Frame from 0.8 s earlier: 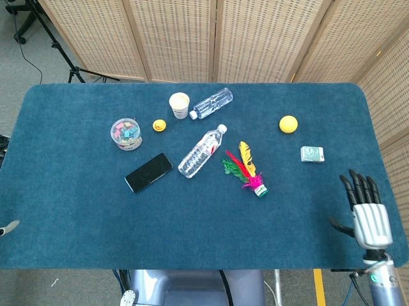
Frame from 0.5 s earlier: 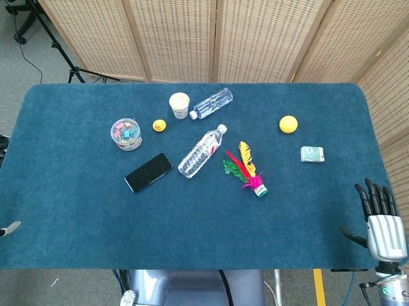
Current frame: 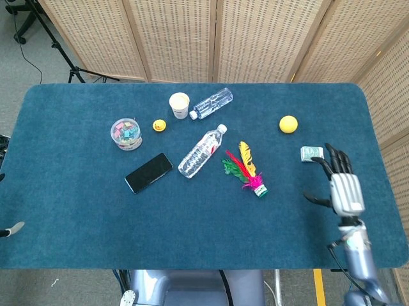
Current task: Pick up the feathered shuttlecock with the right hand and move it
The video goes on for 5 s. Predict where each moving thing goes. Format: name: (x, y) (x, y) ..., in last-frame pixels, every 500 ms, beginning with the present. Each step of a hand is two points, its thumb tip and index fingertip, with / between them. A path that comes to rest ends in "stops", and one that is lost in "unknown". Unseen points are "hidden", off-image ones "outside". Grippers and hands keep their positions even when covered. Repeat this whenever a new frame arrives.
colorful feathered shuttlecock: (246, 170) (246, 170) (246, 170) (246, 170) (246, 170) (245, 170) (245, 169) (248, 165) (255, 162) (268, 173) (275, 184)
right robot hand: (304, 194)/(312, 159) (262, 175)/(261, 156) (243, 175)/(242, 154) (235, 173)/(238, 153) (231, 170)/(235, 156) (233, 168)/(238, 157) (235, 166)/(240, 159) (243, 164)/(248, 157) (254, 163)/(262, 155) (269, 174)/(277, 164) (275, 188)/(283, 177)

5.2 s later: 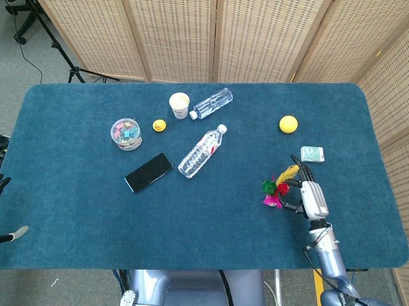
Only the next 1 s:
colorful feathered shuttlecock: (278, 188) (280, 189) (284, 197)
right robot hand: (278, 193)/(285, 182) (282, 212)/(290, 178) (318, 224)/(328, 178)

